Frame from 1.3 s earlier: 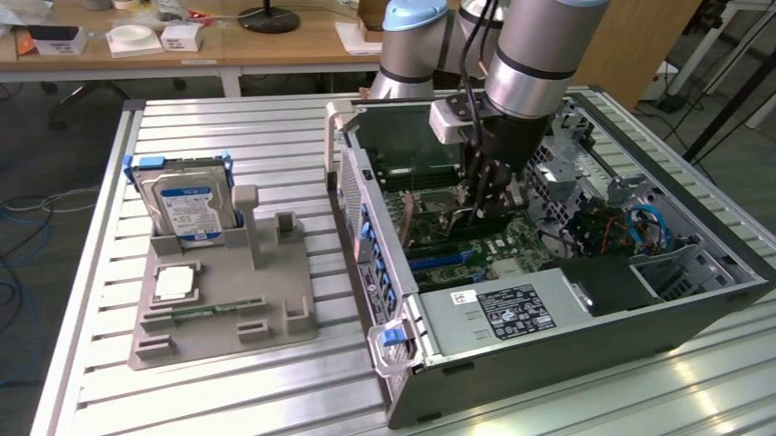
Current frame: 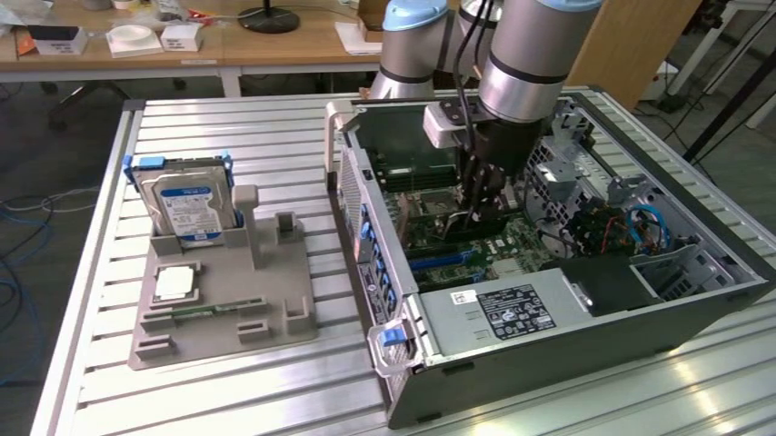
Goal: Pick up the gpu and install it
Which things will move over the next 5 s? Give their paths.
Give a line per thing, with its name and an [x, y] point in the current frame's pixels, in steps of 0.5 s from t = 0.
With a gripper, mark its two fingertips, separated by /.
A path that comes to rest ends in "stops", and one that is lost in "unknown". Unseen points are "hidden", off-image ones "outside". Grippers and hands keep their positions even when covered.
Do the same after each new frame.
gripper: [465, 218]/[469, 228] [463, 220]/[468, 229] [463, 220]/[468, 229] [462, 221]/[467, 230] [462, 223]/[467, 232] [461, 224]/[466, 234] [461, 224]/[466, 234] [461, 224]/[466, 234] [460, 227]/[465, 236] [459, 230]/[463, 240] [457, 233]/[461, 242]

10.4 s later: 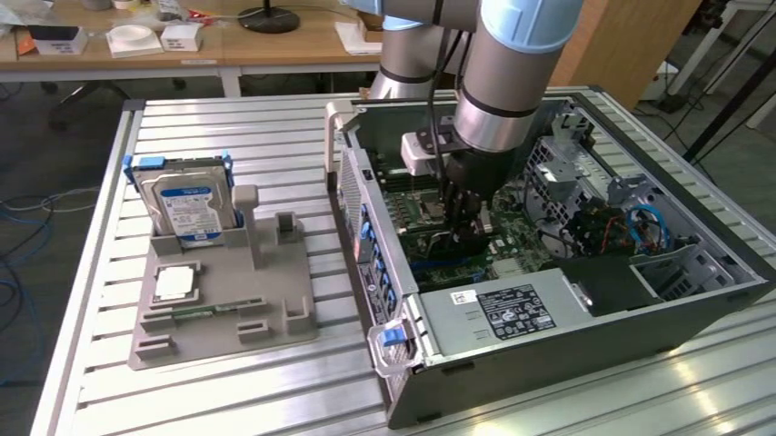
gripper: [448, 238]/[452, 247] [447, 239]/[451, 249] [447, 240]/[451, 249] [447, 240]/[451, 249] [447, 240]/[451, 249] [446, 236]/[453, 252] [446, 229]/[455, 250] [451, 222]/[458, 237] [454, 225]/[456, 230] stops

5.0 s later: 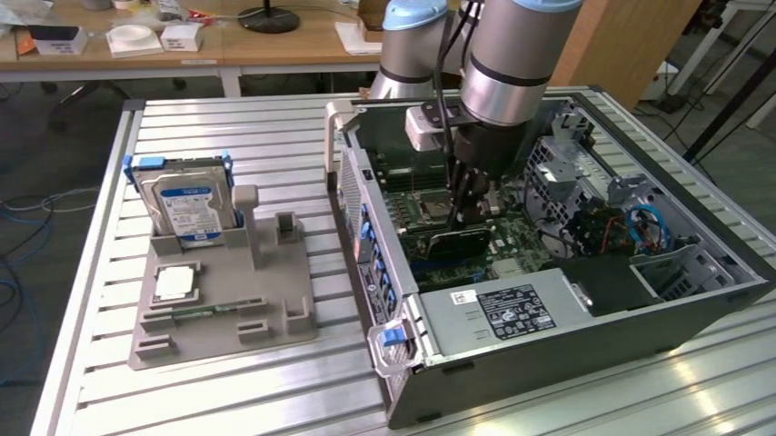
gripper: [455, 227]/[455, 228] [455, 227]/[455, 228] [455, 229]/[455, 229] [452, 230]/[452, 230] [451, 230]/[451, 230] [451, 232]/[451, 233] [450, 235]/[450, 235] [449, 236]/[450, 236] [449, 229]/[450, 229] [434, 231]/[434, 231] [418, 233]/[418, 233]

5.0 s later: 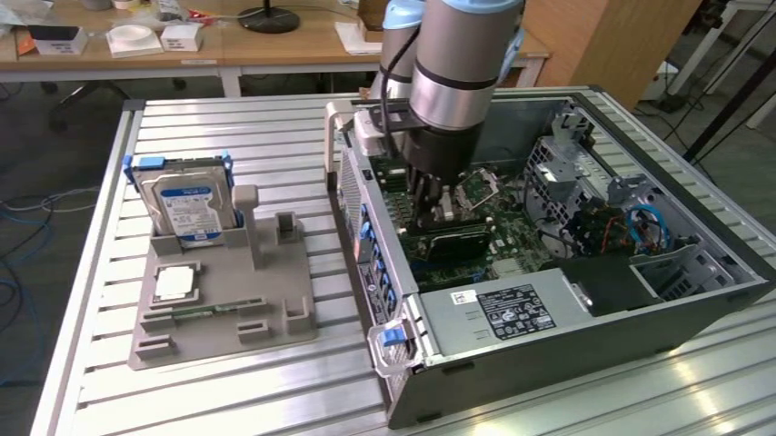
gripper: [418, 233]/[418, 233] [413, 233]/[413, 233] [407, 233]/[407, 233] [401, 231]/[402, 231] [402, 229]/[402, 229] [402, 222]/[402, 223] [399, 224]/[399, 224] [398, 225]/[398, 225] stops

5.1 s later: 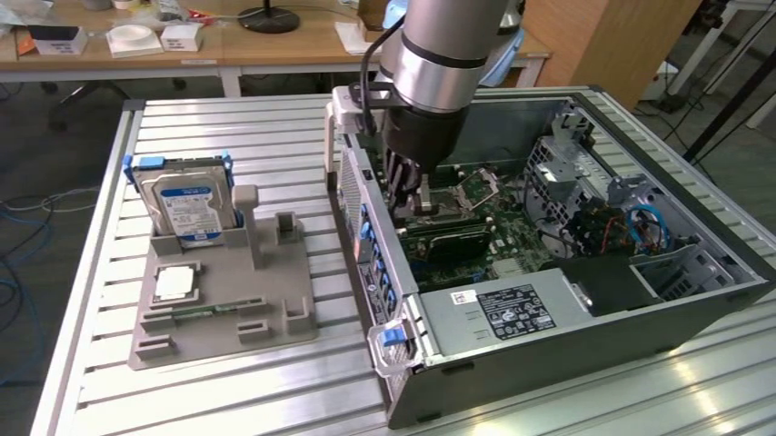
gripper: [393, 227]/[393, 227] [393, 225]/[393, 226] [393, 226]/[393, 226] [392, 228]/[392, 229] [392, 229]/[392, 229] [391, 232]/[391, 232] [397, 232]/[397, 232] [408, 230]/[408, 230] [417, 230]/[417, 231] [426, 231]/[426, 231] [434, 231]/[435, 231]

